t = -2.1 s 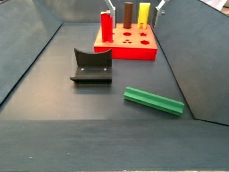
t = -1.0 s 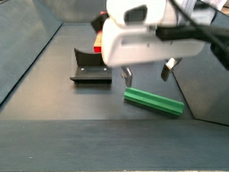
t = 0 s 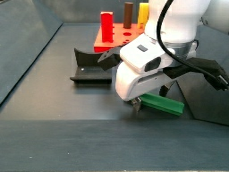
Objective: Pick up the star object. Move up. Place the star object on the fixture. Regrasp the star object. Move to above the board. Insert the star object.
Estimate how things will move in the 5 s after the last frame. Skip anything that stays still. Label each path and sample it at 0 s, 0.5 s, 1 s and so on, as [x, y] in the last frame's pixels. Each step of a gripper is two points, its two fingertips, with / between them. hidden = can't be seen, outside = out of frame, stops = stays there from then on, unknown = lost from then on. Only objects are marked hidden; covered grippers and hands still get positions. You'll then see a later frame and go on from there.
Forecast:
green star-shaped peg: [154, 101] [157, 101] [159, 97] [161, 91] [162, 79] [162, 60] [163, 40] [146, 28] [121, 22] [106, 20] [92, 18]
gripper: [138, 107]/[161, 96] [145, 103]/[155, 98] [146, 102]/[156, 97] [147, 96]/[157, 91] [149, 85]/[160, 81] [154, 68]/[166, 64] [159, 44]/[172, 40] [133, 31]/[148, 31] [111, 24]/[126, 26] [96, 22]/[110, 24] [83, 17]/[97, 19]

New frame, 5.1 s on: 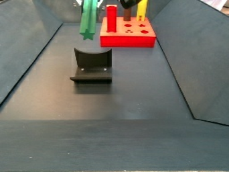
green star-shaped peg: [89, 17] [91, 19] [92, 30] [93, 48] [93, 54] stops
gripper: [82, 17]/[96, 19] [84, 15]/[98, 16] [85, 23]/[99, 23] [86, 48]/[98, 48] [86, 55]/[98, 55] [79, 53]/[104, 53] [75, 34]/[103, 33] [72, 15]/[101, 13] outside stops

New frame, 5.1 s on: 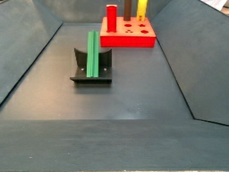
gripper: outside outside outside outside outside outside outside outside outside outside [80, 23]/[108, 21]

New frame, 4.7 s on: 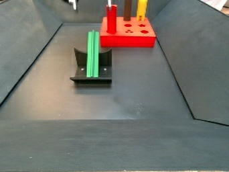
green star-shaped peg: [93, 54] [93, 54] [93, 54] [95, 46] [97, 30] [96, 13] [97, 0] [100, 0] hidden hidden hidden
gripper: [79, 11]/[109, 8] [80, 31]/[107, 29] [81, 45]/[106, 44] [89, 39]/[101, 38] [89, 21]/[101, 20] outside outside outside outside outside outside

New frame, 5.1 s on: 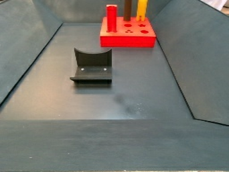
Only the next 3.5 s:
green star-shaped peg: hidden hidden [136, 1] [138, 5] [141, 8] [142, 10] [143, 13] [143, 15]
gripper: outside outside outside outside outside outside outside/[147, 1] [140, 9]/[148, 11]

